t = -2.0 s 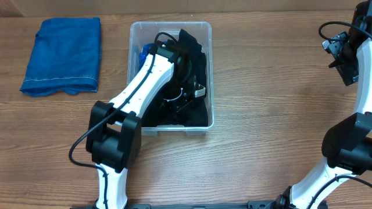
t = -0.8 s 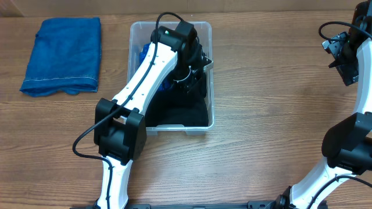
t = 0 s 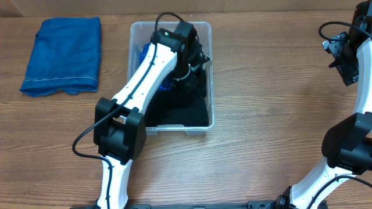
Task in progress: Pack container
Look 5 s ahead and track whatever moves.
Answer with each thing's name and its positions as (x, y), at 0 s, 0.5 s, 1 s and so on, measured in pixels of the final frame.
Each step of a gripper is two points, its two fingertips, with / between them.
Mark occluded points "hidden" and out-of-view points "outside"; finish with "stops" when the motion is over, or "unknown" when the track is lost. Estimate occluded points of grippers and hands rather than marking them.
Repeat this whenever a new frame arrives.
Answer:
robot's left gripper: (193, 89)/(193, 89) (166, 90)/(166, 90) (156, 125)/(156, 125) (158, 129)/(158, 129) (165, 99)/(165, 99) (182, 84)/(182, 84) (196, 94)/(196, 94) (194, 88)/(195, 89) (144, 32)/(173, 43) (53, 40)/(83, 32) (73, 56)/(73, 56)

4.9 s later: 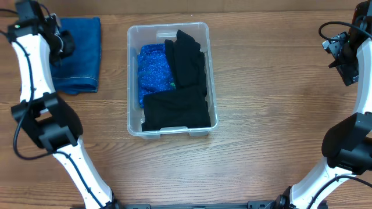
folded blue jeans: (64, 56) (68, 60) (73, 64) (76, 67) (76, 67) (76, 67) (76, 67) (76, 67) (76, 67) (77, 67) (79, 67)
robot's left gripper: (72, 52)/(72, 52) (73, 74)/(73, 74) (90, 83)/(90, 83) (71, 61)/(81, 55) (31, 78)/(46, 62) (43, 86)/(57, 74) (36, 90)/(52, 80) (40, 88)/(56, 79) (44, 83)/(58, 74) (50, 80)/(61, 71) (58, 78)/(59, 78)

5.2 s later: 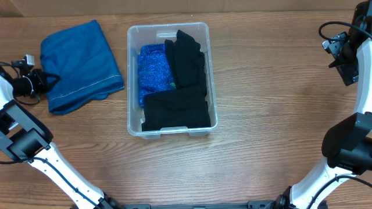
folded blue jeans: (80, 67) (70, 55) (59, 44) (81, 34) (131, 43) (162, 51) (177, 51) (193, 52) (197, 54) (198, 57) (195, 62)
robot's left gripper: (60, 79)/(61, 79) (54, 65)/(54, 64) (36, 30)/(36, 30) outside outside (172, 4)/(173, 3) (195, 14)/(196, 14) (196, 17)/(198, 17) (204, 28)/(206, 28) (188, 34)/(192, 32) (164, 34)/(173, 29)

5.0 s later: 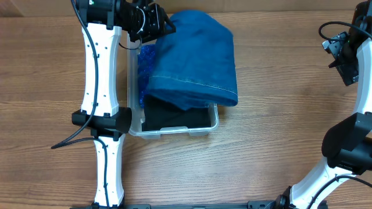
folded blue jeans: (195, 62) (192, 63) (192, 63) (192, 63) (191, 63) (186, 64) stops
robot's left gripper: (164, 34)/(173, 29) (157, 23)/(160, 21) (194, 34)/(194, 34) (190, 50)/(190, 50) (170, 47)/(171, 47) (164, 55)/(164, 55) (134, 53)/(134, 53) (137, 53)/(153, 48) (142, 53)/(161, 46) (149, 61)/(167, 53) (161, 60)/(165, 58)

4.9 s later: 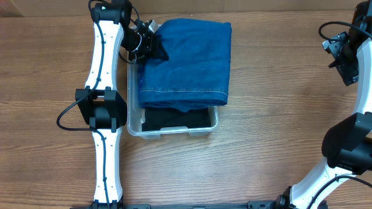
folded blue jeans: (186, 64) (185, 65) (182, 65) (179, 65) (177, 66) (176, 67) (173, 73) (172, 76) stops
robot's left gripper: (158, 61)/(167, 57) (161, 59)/(162, 59) (150, 49)/(151, 49) (149, 58)/(150, 58) (147, 61)/(148, 60) (147, 64)/(147, 64) (141, 69)/(142, 69) (136, 80)/(148, 77) (137, 47)/(145, 45) (197, 62)/(197, 62) (199, 79)/(199, 79)

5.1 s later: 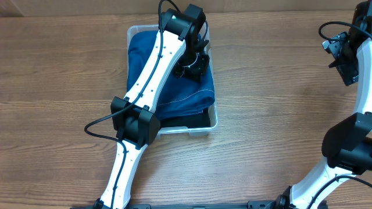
robot's left gripper: (198, 80)/(198, 80) (197, 97)/(197, 97) (190, 67)/(190, 67) (147, 58)/(147, 58) (152, 55)/(152, 55) (156, 36)/(156, 36) (177, 41)/(177, 41) (178, 40)/(178, 40) (167, 51)/(167, 51) (152, 99)/(152, 99) (135, 111)/(135, 111)

